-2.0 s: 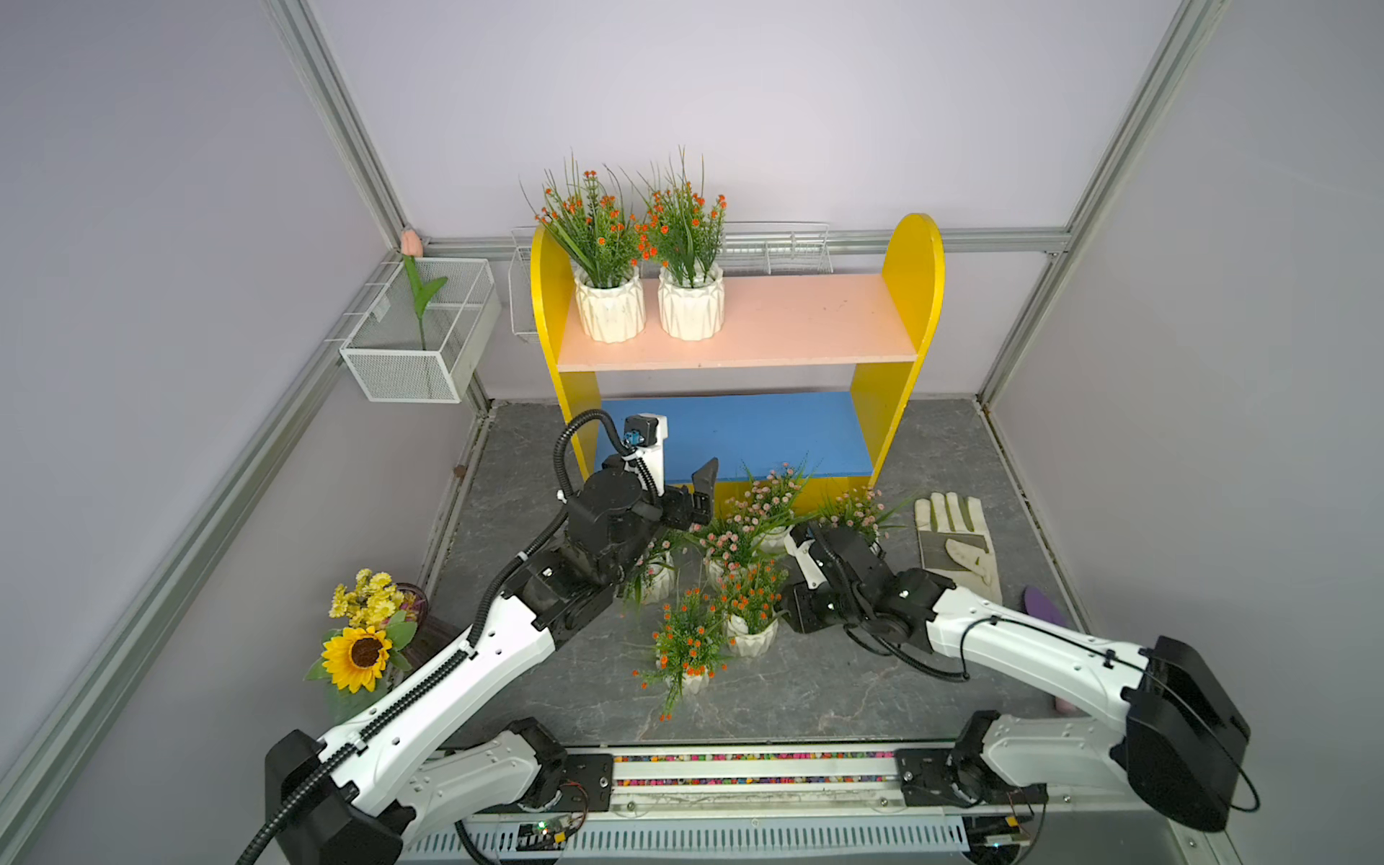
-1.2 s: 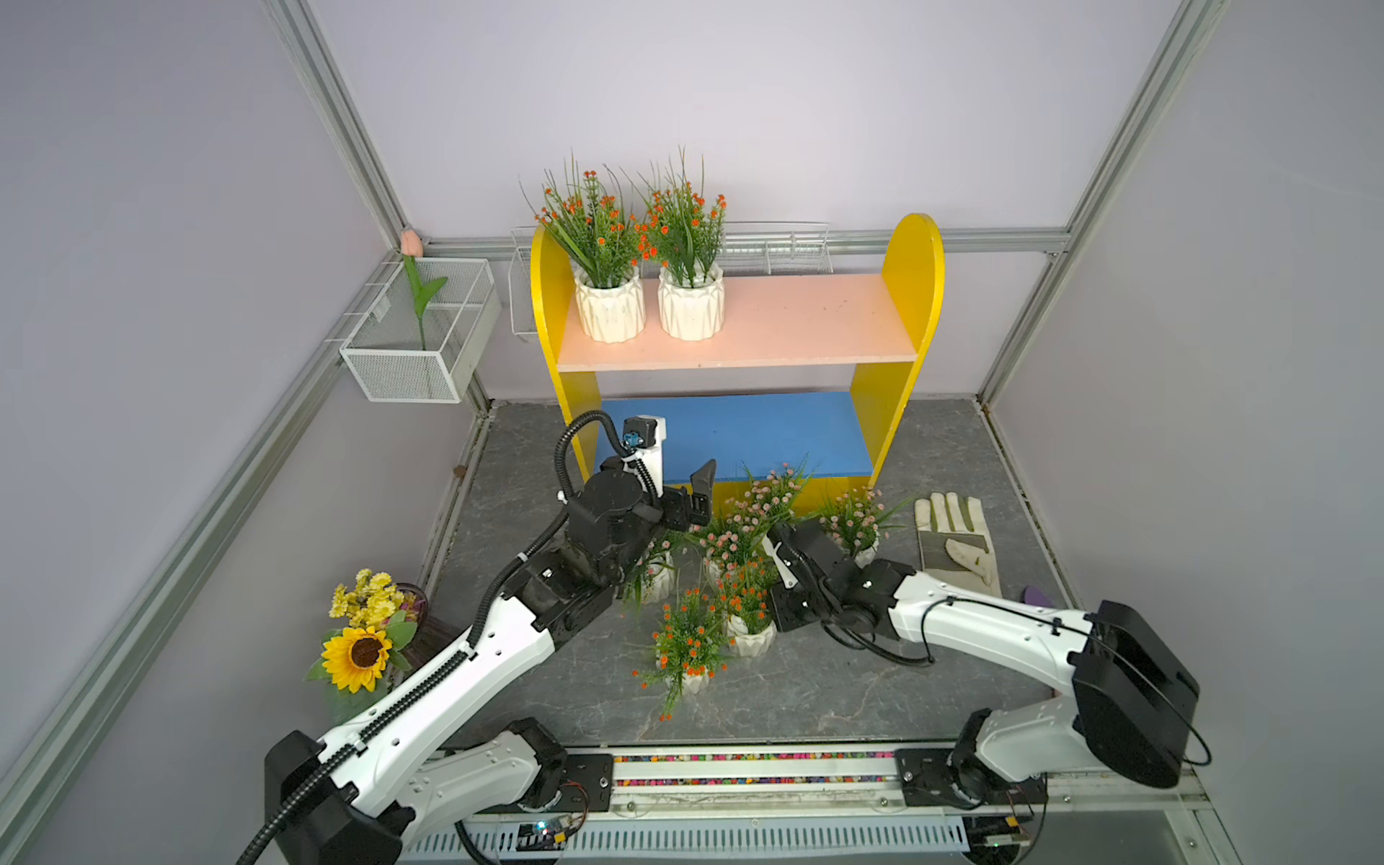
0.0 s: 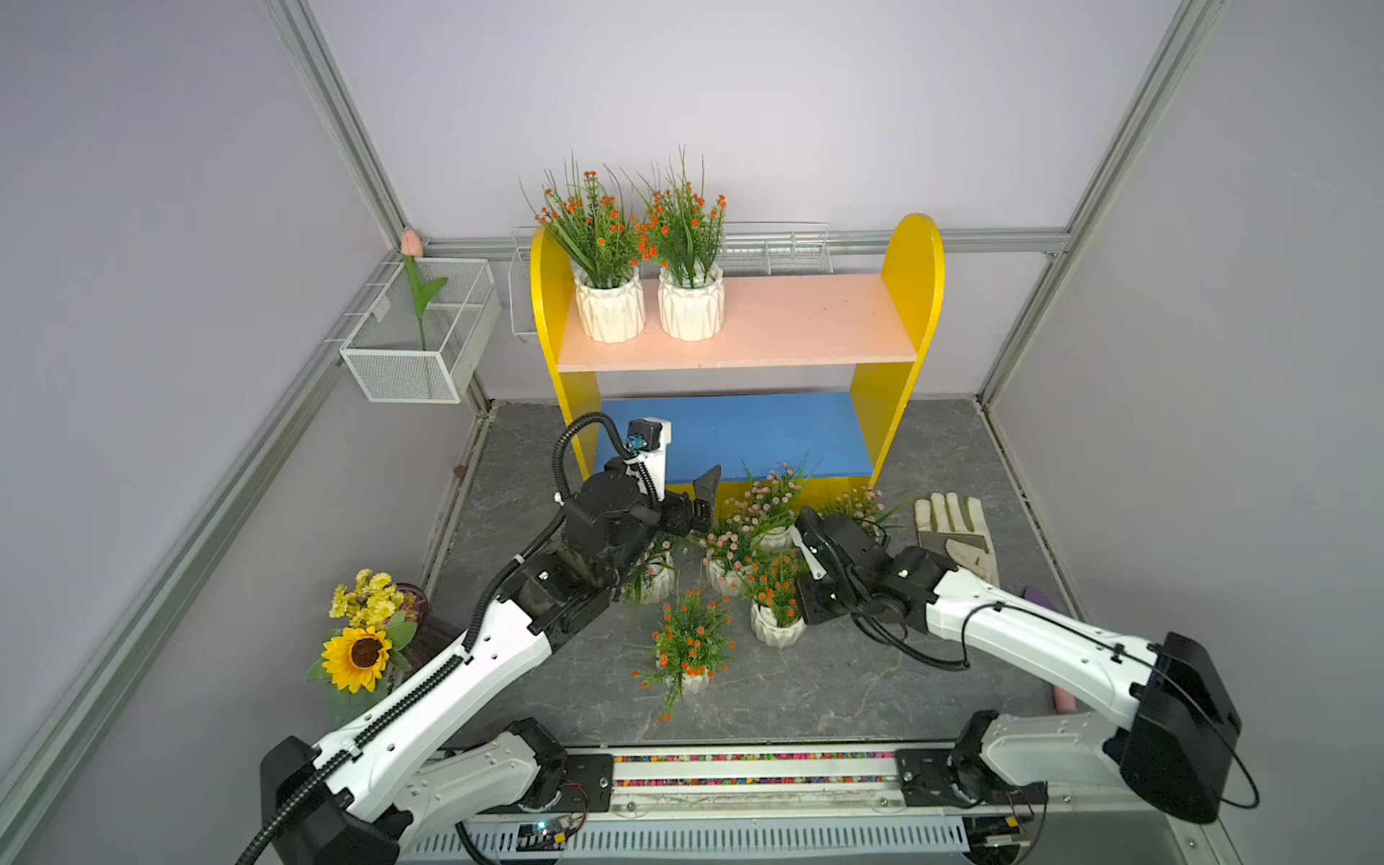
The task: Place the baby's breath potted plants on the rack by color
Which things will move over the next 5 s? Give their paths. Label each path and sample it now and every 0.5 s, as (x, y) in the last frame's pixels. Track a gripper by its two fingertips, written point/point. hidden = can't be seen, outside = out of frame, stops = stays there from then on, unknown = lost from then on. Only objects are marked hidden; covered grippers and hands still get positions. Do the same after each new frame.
orange-flowered plant in white pot: (774, 597) (807, 577) (833, 547) (833, 538) (833, 536) (833, 536) (833, 536) (831, 536) (828, 536) (830, 531) (825, 488)
robot's left gripper: (656, 454)/(717, 470) (687, 471)/(743, 500) (744, 518)/(791, 563) (782, 541)/(823, 595) (798, 536)/(840, 588) (799, 533)/(843, 583) (798, 533)/(841, 583) (798, 535)/(839, 581) (797, 536)/(838, 581) (797, 527)/(839, 573) (790, 497)/(837, 542)
robot's right gripper: (798, 595)/(803, 594) (828, 578)/(834, 576) (853, 548)/(858, 547) (854, 538)/(860, 536) (848, 540)/(853, 539) (847, 538)/(852, 537) (844, 539)/(849, 538) (842, 537)/(847, 537) (834, 537)/(843, 537) (841, 534)/(855, 534) (873, 539)/(890, 542)

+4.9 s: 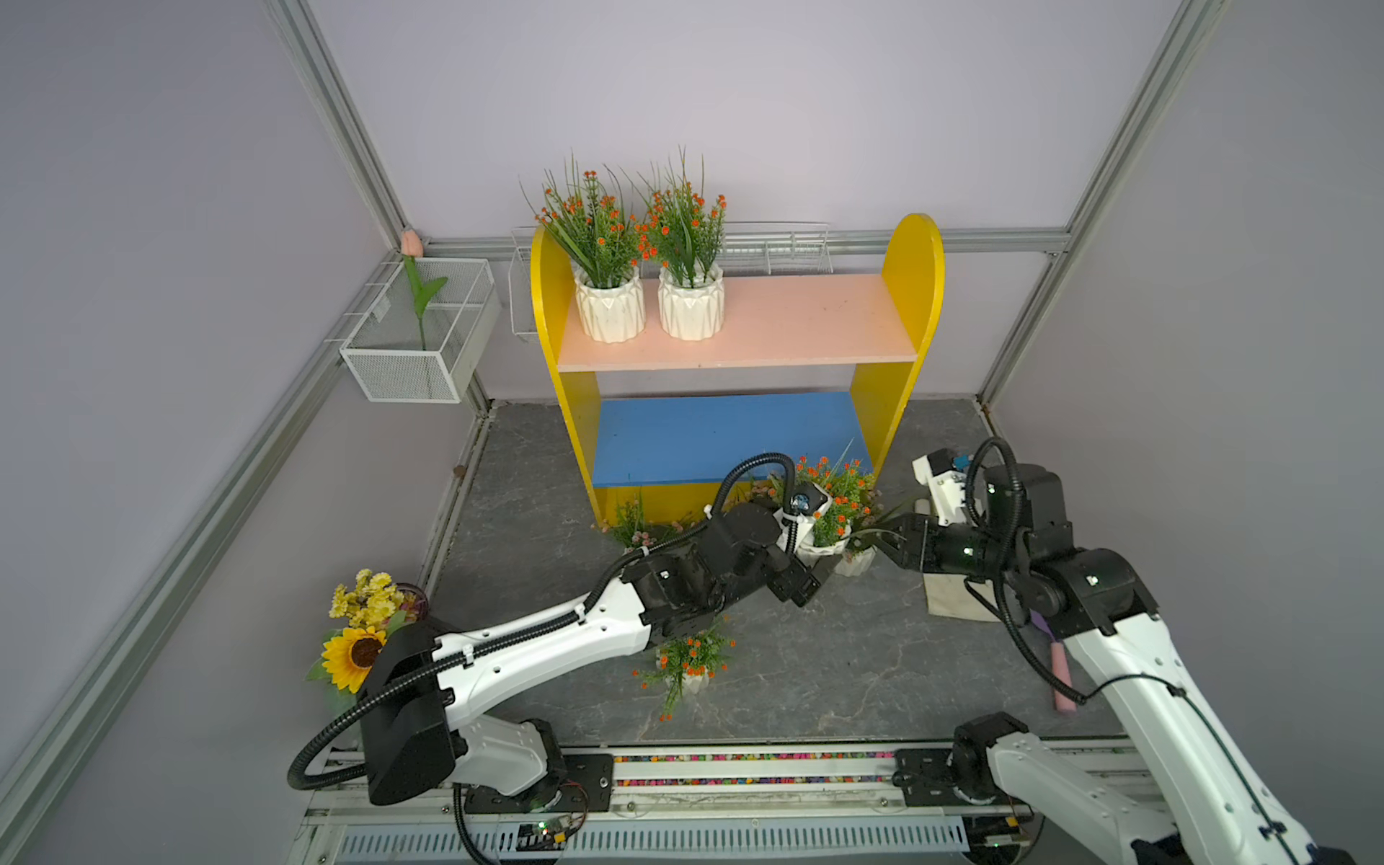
orange-flowered plant in white pot: (828, 515) (817, 415) (812, 335) (794, 294) (786, 274) (785, 271) (785, 270) (780, 274) stops
robot's left gripper: (791, 511)/(836, 556) (779, 439)/(833, 481) (777, 348)/(836, 382) (750, 302)/(811, 326) (747, 305)/(806, 326) (747, 300)/(805, 318) (747, 300)/(805, 318) (743, 297)/(806, 315) (743, 296)/(807, 313) (750, 317)/(815, 338) (727, 330)/(796, 352)
robot's right gripper: (867, 533)/(883, 535) (874, 563)/(891, 566) (874, 578)/(891, 580) (876, 580)/(894, 583) (879, 585)/(897, 588) stops

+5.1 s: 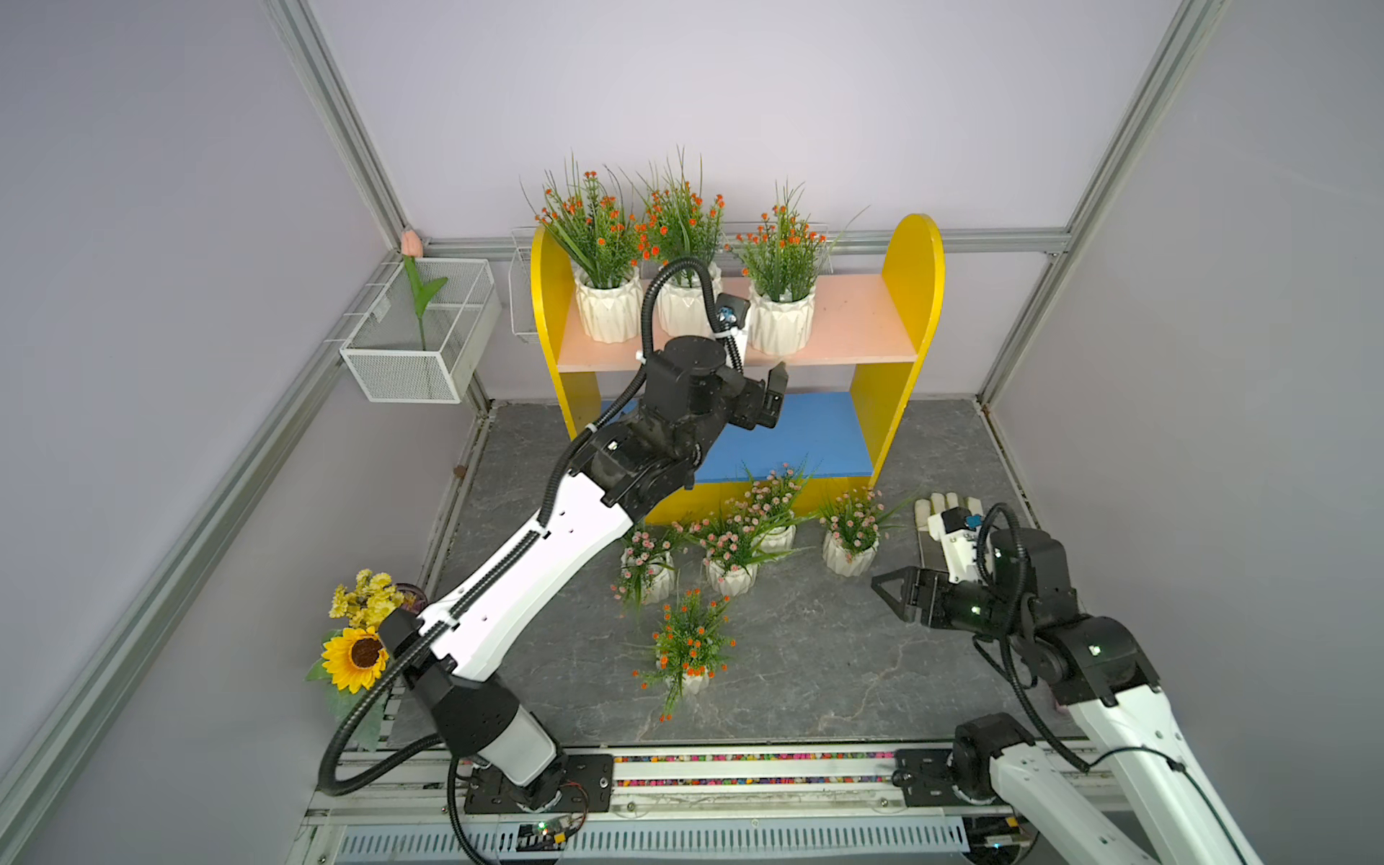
orange-flowered plant in white pot: (690, 644) (690, 644) (690, 644) (690, 644) (690, 644) (692, 644) (695, 644) (692, 648) (690, 644) (709, 612) (721, 608)
robot's left gripper: (714, 347)/(783, 368) (603, 468)/(671, 478) (585, 556)/(642, 557) (582, 632)/(630, 626) (615, 662)/(652, 654) (636, 657)/(665, 653) (648, 659)/(668, 656) (659, 654)/(665, 654) (660, 645)/(666, 645) (679, 608)/(685, 609) (693, 600)/(698, 602)
robot's right gripper: (873, 582)/(906, 586) (859, 577)/(890, 581) (856, 577)/(886, 581) (856, 578)/(886, 581) (856, 578)/(886, 582) (858, 580)/(888, 584) (859, 584)/(889, 588) (855, 590)/(890, 594) (851, 596)/(886, 596) (826, 614)/(858, 593) (776, 640)/(804, 596)

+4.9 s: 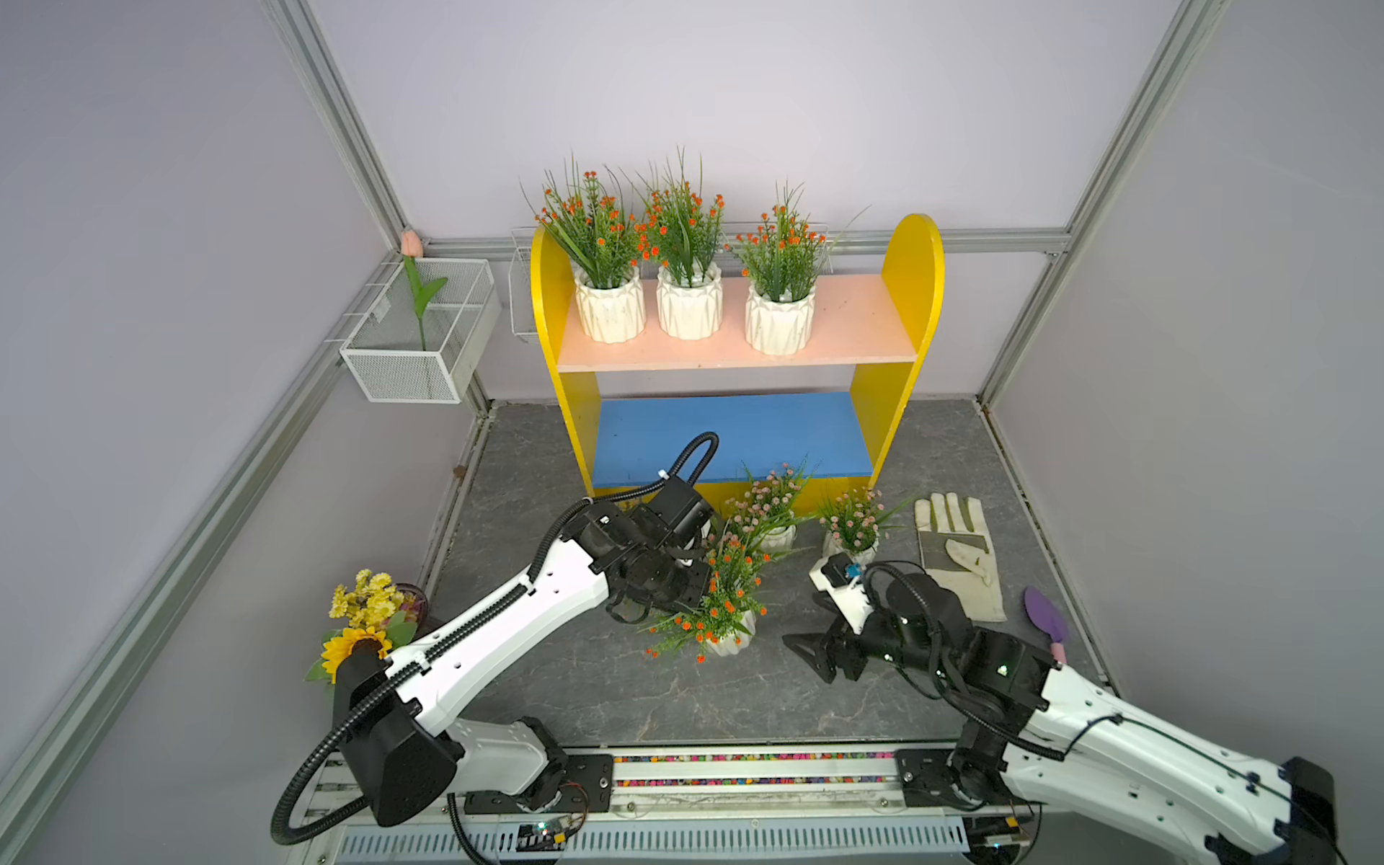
robot's right gripper: (784, 638)/(813, 598) (760, 644)/(783, 593) (749, 655)/(767, 601) (737, 647)/(755, 593) (726, 638)/(745, 586) (717, 639)/(735, 588) (709, 641)/(728, 595) (720, 637)/(741, 590) stops

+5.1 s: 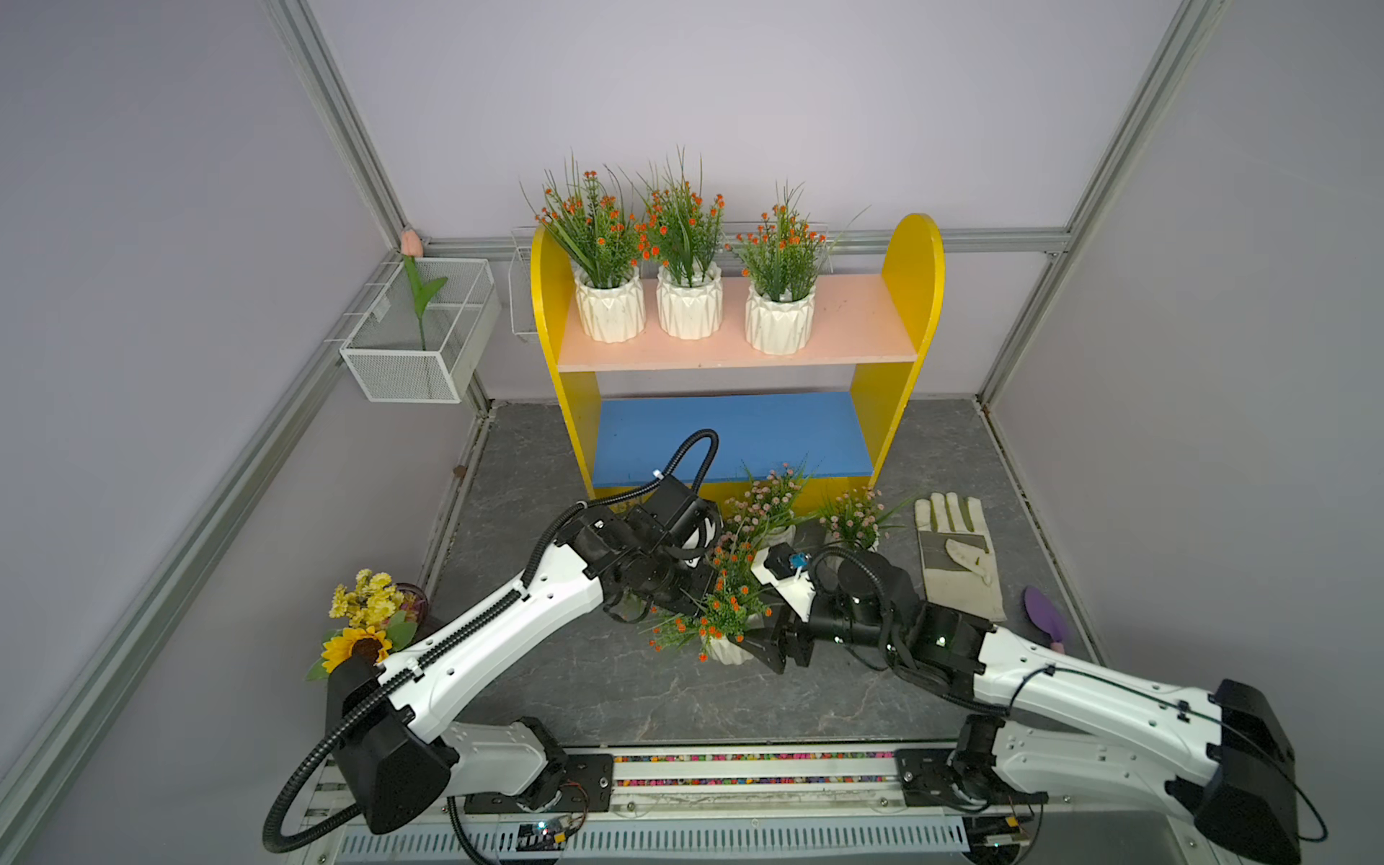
orange-flowered plant in white pot: (724, 614) (717, 617) (712, 618) (705, 621) (702, 621) (699, 621) (699, 621) (699, 621) (711, 635) (735, 614) (778, 541)
robot's left gripper: (703, 600)/(708, 602) (699, 602)/(704, 604) (693, 605)/(698, 607) (688, 606)/(693, 608) (684, 604)/(689, 605) (682, 602)/(687, 604) (686, 602)/(691, 604) (686, 601)/(691, 603) (693, 576)/(708, 581) (654, 555)/(671, 559) (644, 557)/(662, 560)
robot's right gripper: (727, 636)/(748, 586) (721, 643)/(741, 593) (714, 648)/(732, 598) (704, 648)/(726, 599) (698, 646)/(722, 596) (694, 645)/(718, 596) (688, 644)/(715, 594) (689, 643)/(715, 593) (703, 656)/(727, 608) (728, 642)/(755, 595) (775, 555)/(817, 514)

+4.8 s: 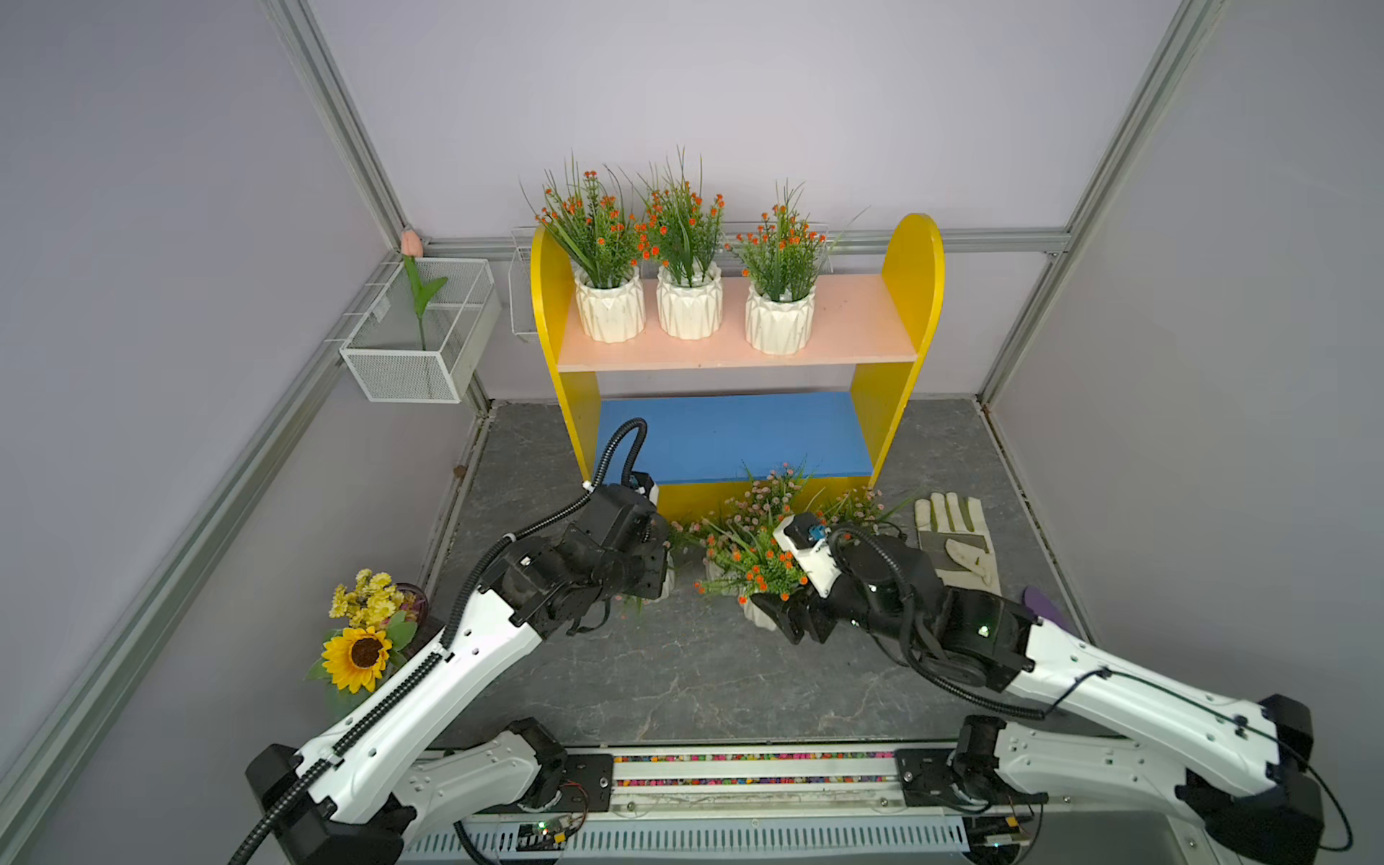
orange-flowered plant in white pot: (759, 575) (807, 489) (824, 422) (849, 366) (861, 324) (864, 305) (856, 289) (852, 279) stops
robot's right gripper: (753, 594)/(789, 550) (794, 506)/(842, 471) (808, 437)/(863, 407) (839, 380)/(901, 353) (844, 337)/(907, 315) (852, 320)/(915, 301) (845, 304)/(905, 288) (835, 289)/(894, 275) stops

